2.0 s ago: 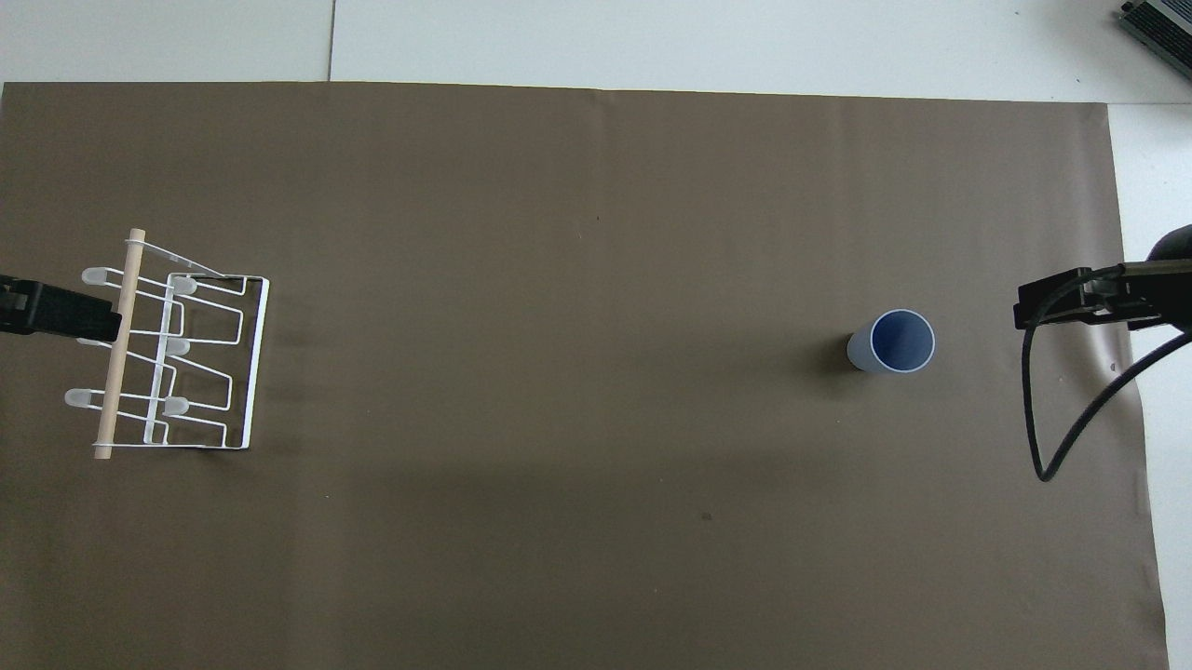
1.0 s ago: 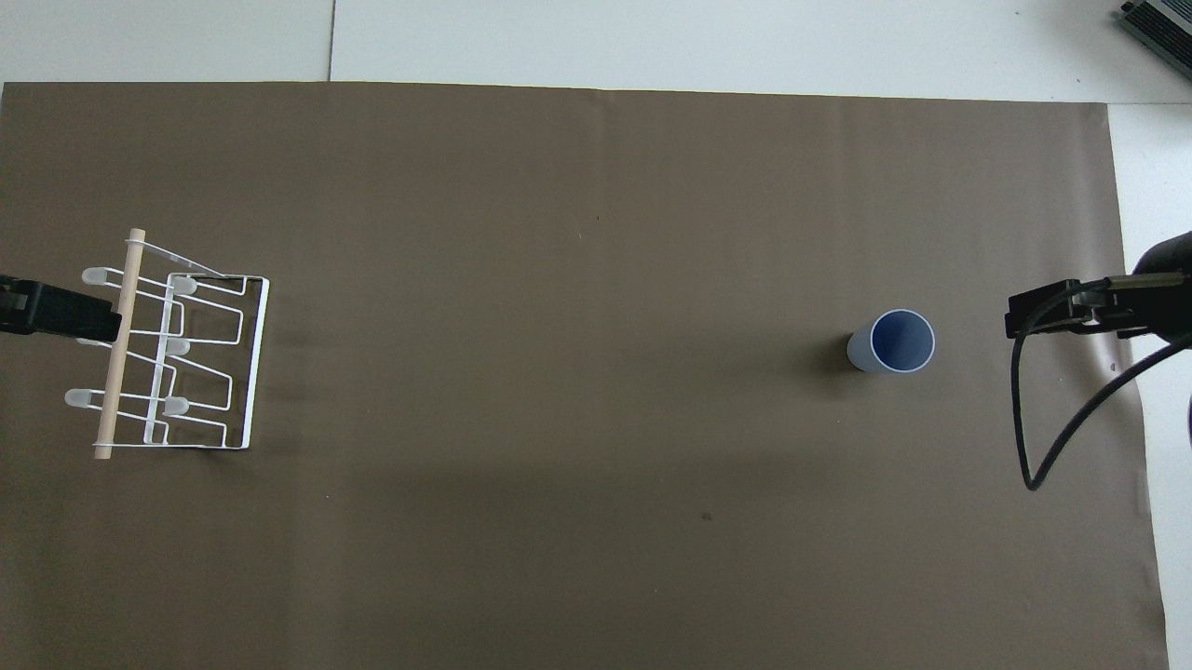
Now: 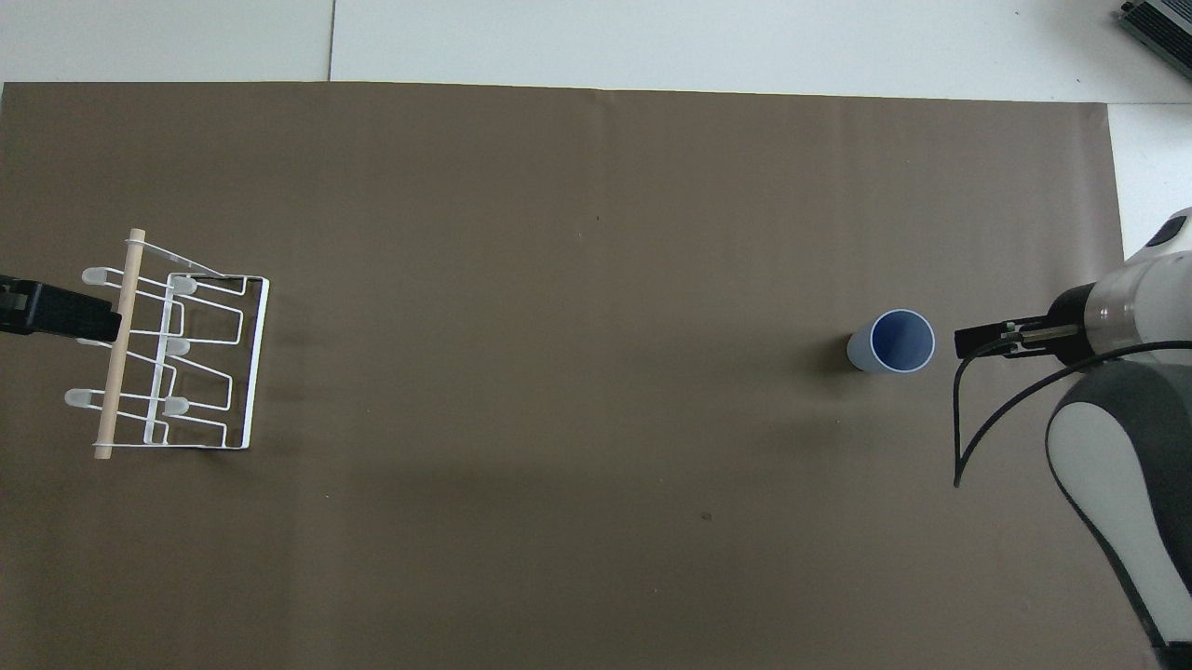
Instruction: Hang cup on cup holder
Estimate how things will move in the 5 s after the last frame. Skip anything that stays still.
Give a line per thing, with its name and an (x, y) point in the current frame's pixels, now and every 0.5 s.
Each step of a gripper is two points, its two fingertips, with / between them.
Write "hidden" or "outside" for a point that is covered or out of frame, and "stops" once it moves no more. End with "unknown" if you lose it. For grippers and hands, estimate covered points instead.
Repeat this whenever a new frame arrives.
blue plastic cup: (892, 342) (892, 342) (892, 342) (892, 342) (889, 335) (877, 311) (772, 297) (695, 292) (662, 291) (639, 300) (640, 301)
robot's left gripper: (105, 324)/outside (104, 324)/outside (105, 329)/outside (120, 320)/(2, 315) (182, 303)/(67, 308) (230, 283)/(120, 300) (326, 239)/(239, 297) (433, 220)/(386, 319) (525, 242)/(515, 353) (585, 255)/(585, 371) (589, 242)/(599, 357)
robot's right gripper: (1047, 338)/(963, 344) (981, 324)/(912, 331) (961, 328)/(895, 336) (931, 335)/(909, 338) (920, 335)/(917, 335) (918, 304)/(915, 304) (811, 291)/(809, 291) (723, 302)/(721, 301) (687, 306)/(687, 304) (661, 318)/(661, 316) (661, 320)/(661, 318)

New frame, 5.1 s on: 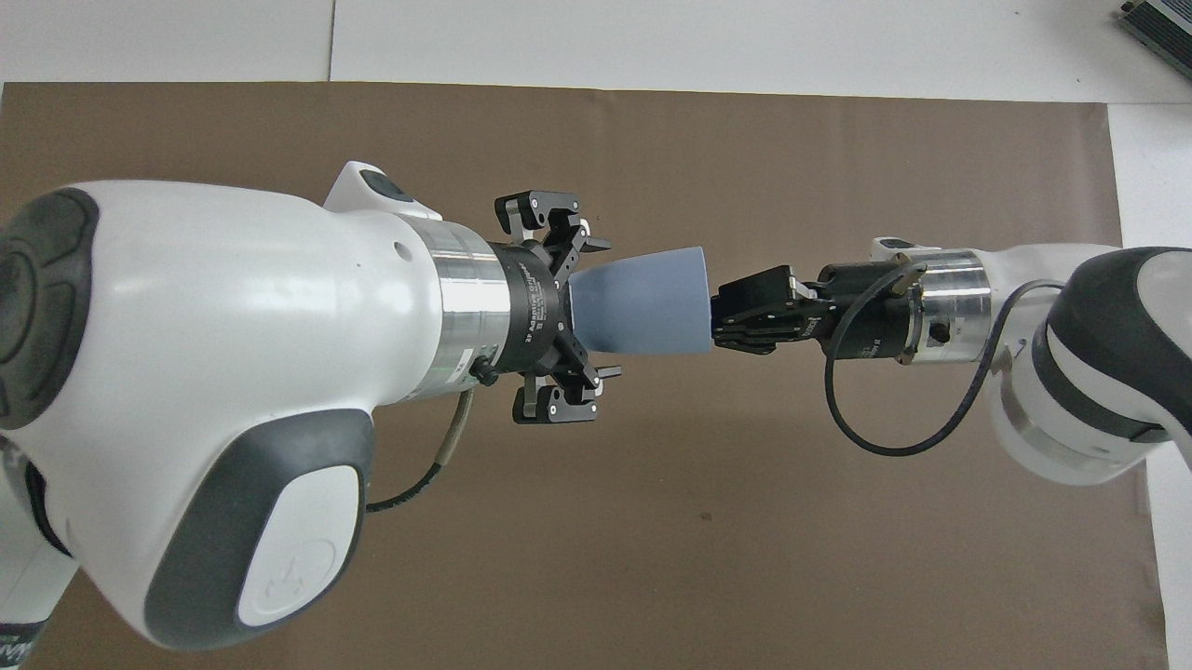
blue plastic cup: (641, 301) (650, 307) (654, 309) (644, 311) (603, 299) (471, 281) (303, 278) (152, 289) (117, 290) (130, 289) (131, 282)
robot's left gripper: (596, 249)/(606, 363) (621, 260)/(635, 362) (624, 265)/(637, 354) (615, 268)/(628, 354) (573, 257)/(580, 340) (444, 236)/(441, 312) (276, 233)/(262, 305) (182, 260)/(153, 325) (141, 262)/(108, 325) (162, 261)/(127, 320) (161, 256)/(126, 314)
robot's right gripper: (661, 320)/(661, 318) (664, 324)/(664, 322) (666, 325)/(666, 323) (689, 328)/(693, 300) (784, 337)/(767, 310) (885, 319)/(831, 314) (970, 299)/(891, 300) (1068, 295)/(972, 288) (1084, 305)/(988, 295) (1109, 304)/(1009, 295) (1147, 309)/(1046, 300)

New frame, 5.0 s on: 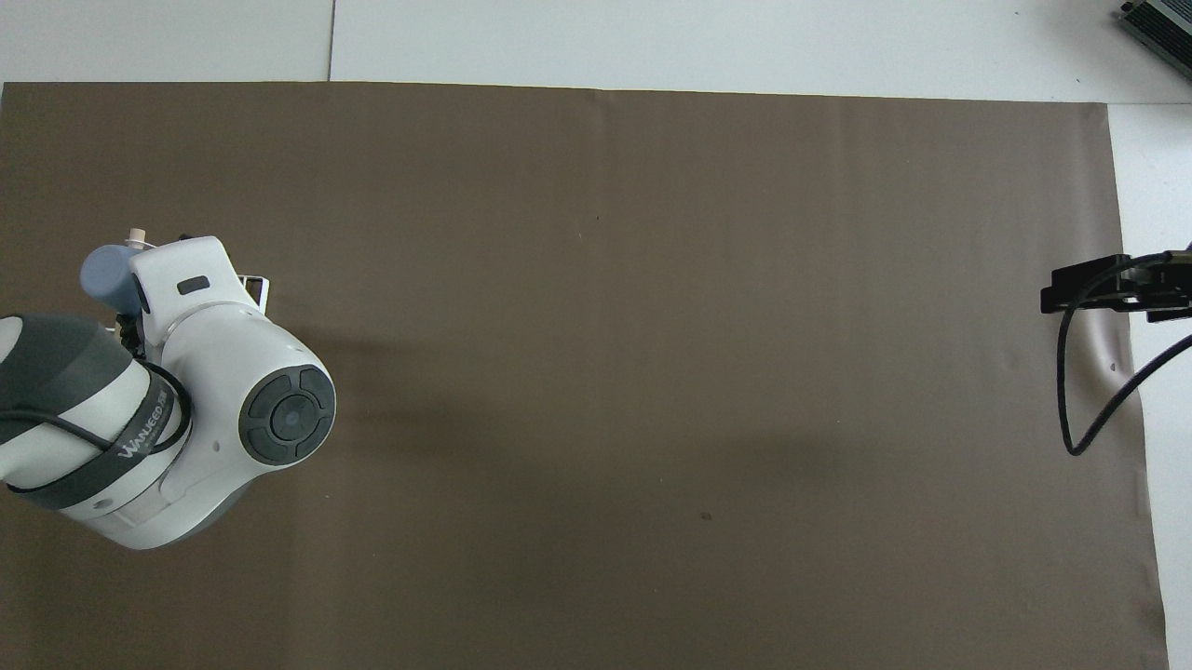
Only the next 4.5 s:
blue plastic cup: (130, 281) (129, 275) (137, 273) (142, 275) (178, 283) (214, 292) stops
robot's left gripper: (160, 256)/(125, 314) (163, 247)/(127, 304) (166, 245)/(130, 301) (169, 249)/(133, 304) (173, 244)/(130, 310) (153, 220)/(97, 290) (173, 210)/(93, 275) (184, 224)/(74, 254) (131, 277)/(12, 278) (137, 310)/(23, 296)

